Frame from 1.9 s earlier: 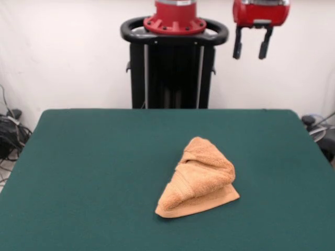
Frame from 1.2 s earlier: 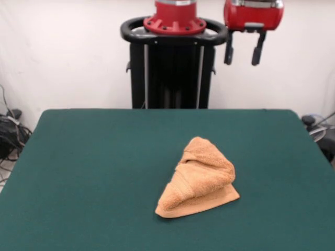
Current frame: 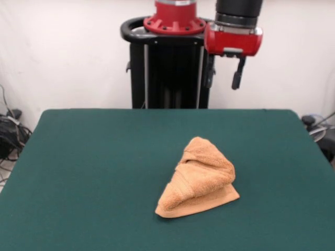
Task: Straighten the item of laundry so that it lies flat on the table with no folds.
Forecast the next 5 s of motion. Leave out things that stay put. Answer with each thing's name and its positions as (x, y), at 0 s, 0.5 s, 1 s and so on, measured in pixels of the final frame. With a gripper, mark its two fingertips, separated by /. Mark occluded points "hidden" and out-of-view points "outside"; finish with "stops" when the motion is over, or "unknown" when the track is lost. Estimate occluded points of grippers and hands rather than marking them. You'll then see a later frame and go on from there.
gripper: (233, 87)/(214, 86) (230, 98)/(211, 96) (235, 109)/(216, 107) (234, 117)/(214, 114) (233, 126)/(213, 123) (231, 139)/(212, 135) (227, 146)/(208, 142) (216, 147)/(198, 143) (203, 152)/(185, 148) (184, 167)/(167, 163) (180, 168)/(162, 165)

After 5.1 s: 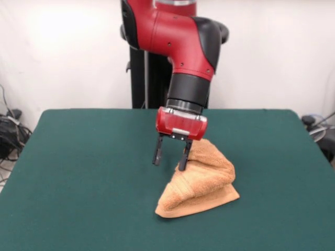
orange towel: (199, 181) (199, 181) (199, 181) (199, 182) (199, 182) (199, 182) (200, 183) (200, 183) (201, 183) (203, 181) (208, 169)
gripper: (180, 168)/(162, 165) (186, 170)/(169, 167) (196, 171)/(178, 167) (213, 171)/(194, 167) (202, 176)/(183, 172) (204, 181)/(186, 178) (206, 184)/(189, 180) (204, 185)/(193, 183) (199, 186)/(199, 186) (200, 182)/(200, 182) (210, 161)/(210, 161)

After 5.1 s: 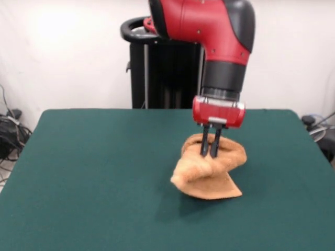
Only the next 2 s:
orange towel: (209, 166) (204, 144) (207, 129) (193, 154) (193, 154)
gripper: (210, 156)/(210, 156) (215, 119)/(215, 119) (216, 85)/(216, 85) (209, 37)/(209, 37) (179, 15)/(179, 15)

